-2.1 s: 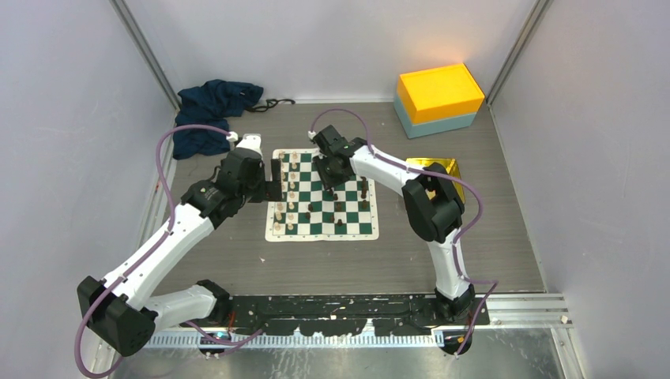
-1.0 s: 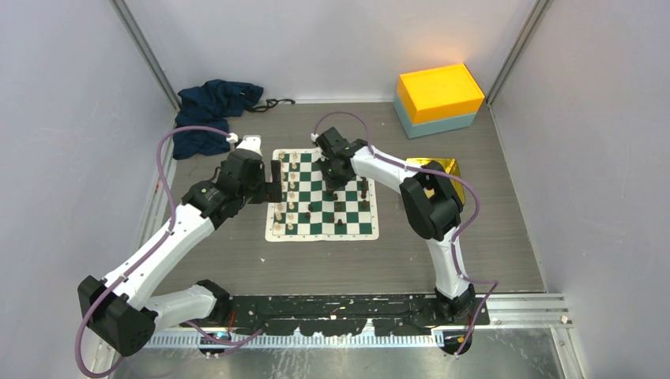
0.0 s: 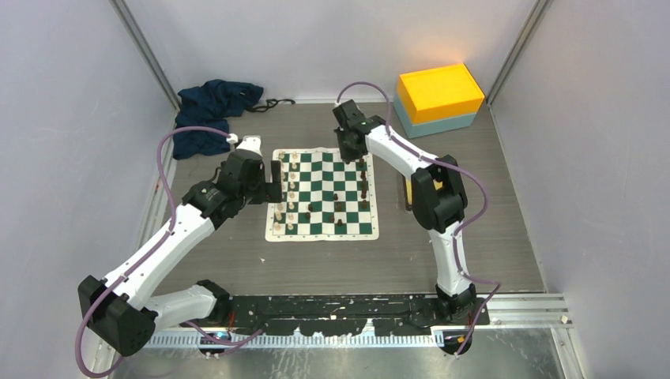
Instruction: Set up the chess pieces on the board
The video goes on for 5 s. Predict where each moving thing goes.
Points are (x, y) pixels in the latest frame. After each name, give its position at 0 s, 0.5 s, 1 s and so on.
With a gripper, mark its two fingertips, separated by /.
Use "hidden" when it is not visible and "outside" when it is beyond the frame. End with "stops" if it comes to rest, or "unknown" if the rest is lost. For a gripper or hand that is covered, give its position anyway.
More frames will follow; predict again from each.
robot's right gripper: (347, 160)/(348, 160) (351, 165)/(352, 165) (351, 164)/(352, 164) (350, 164)/(351, 164) (348, 164)/(351, 164) (347, 164)/(354, 164) (345, 165)/(352, 164) (333, 180)/(340, 178) (331, 186)/(342, 182) (331, 191)/(341, 187) (331, 195)/(341, 191)

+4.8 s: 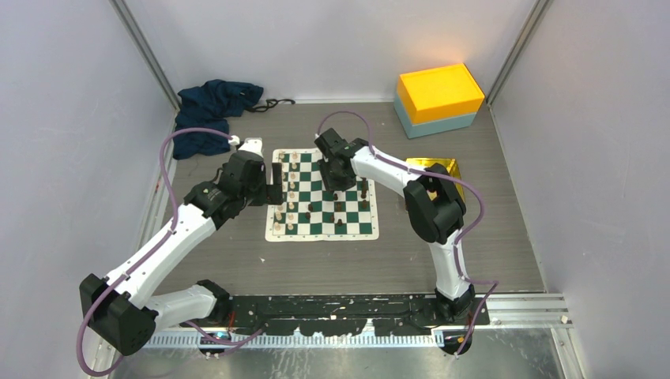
dark chess pawn: (335, 197) (335, 197) (335, 197) (335, 194) (342, 185) (349, 176) stops
robot's right gripper: (331, 194)/(341, 190) (331, 194)/(340, 191) (334, 197)/(338, 195) (335, 195)/(337, 195) (341, 184)/(344, 183) (351, 173)/(354, 172) (350, 175)/(353, 175) (350, 175)/(353, 175) (348, 176)/(354, 175) (347, 176)/(355, 174) (344, 172)/(351, 170)

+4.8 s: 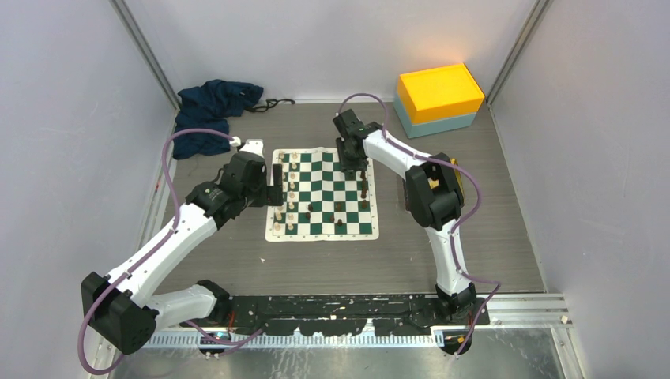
tall dark chess piece: (339, 206) (339, 206) (339, 206) (339, 206) (339, 206) (339, 206) (341, 203) (343, 198) hidden (362, 213) (365, 215)
robot's right gripper: (345, 172)/(353, 171) (338, 177)/(346, 175) (337, 208)/(346, 204) (334, 206)/(343, 202) (334, 207)/(342, 204) (337, 206)/(341, 204) (338, 205)/(342, 203) (345, 197)/(349, 195) (357, 208)/(362, 206) (360, 211)/(365, 210) (363, 213)/(368, 212)

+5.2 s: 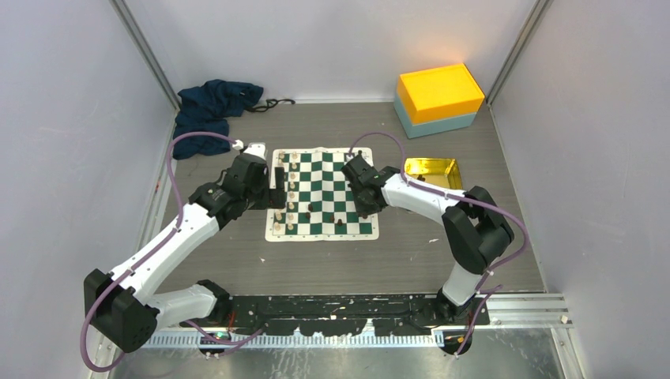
robot's right gripper: (363, 213)/(368, 212) (362, 213)/(367, 212) (362, 214)/(370, 212) (360, 207)/(369, 205) (379, 178)/(389, 177) (411, 169)/(421, 171) (418, 173)/(427, 176) (419, 176)/(428, 178) (421, 179)/(428, 181) stops

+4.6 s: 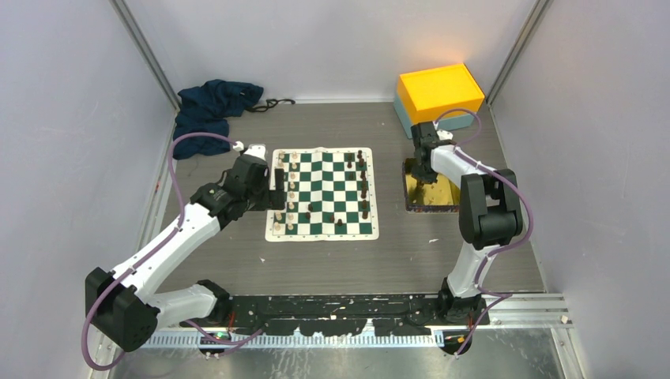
dark chess piece: (420, 184) (418, 184) (415, 182) (416, 179) (393, 182) hidden hidden (364, 224) stops
robot's right gripper: (423, 181)/(426, 182) (419, 180)/(422, 182) (416, 179)/(419, 181) (417, 174)/(420, 176) (395, 174)/(398, 175) (369, 209)/(372, 208) (369, 221)/(372, 220) (365, 222)/(369, 221) stops

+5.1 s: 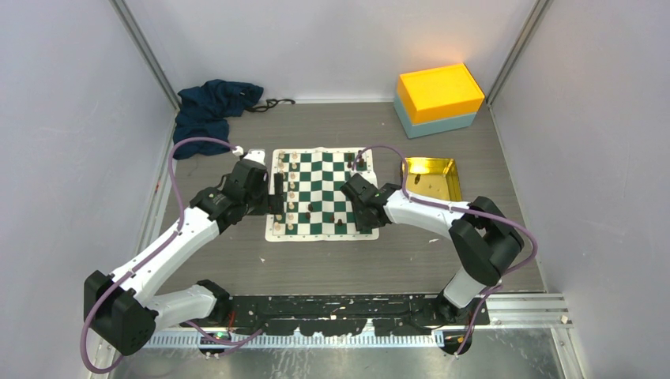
dark chess pawn: (418, 179) (418, 179) hidden (418, 179) (418, 179) (418, 179) (418, 179) (417, 179) (411, 170) (404, 156) hidden
robot's right gripper: (363, 226)/(371, 225) (358, 218)/(368, 216) (375, 184)/(385, 184) (412, 172)/(422, 175) (415, 173)/(424, 175) (416, 173)/(424, 175) (418, 175)/(421, 176) (418, 175)/(421, 176) (421, 173)/(423, 175) (399, 148)/(402, 149) (360, 153)/(363, 153)

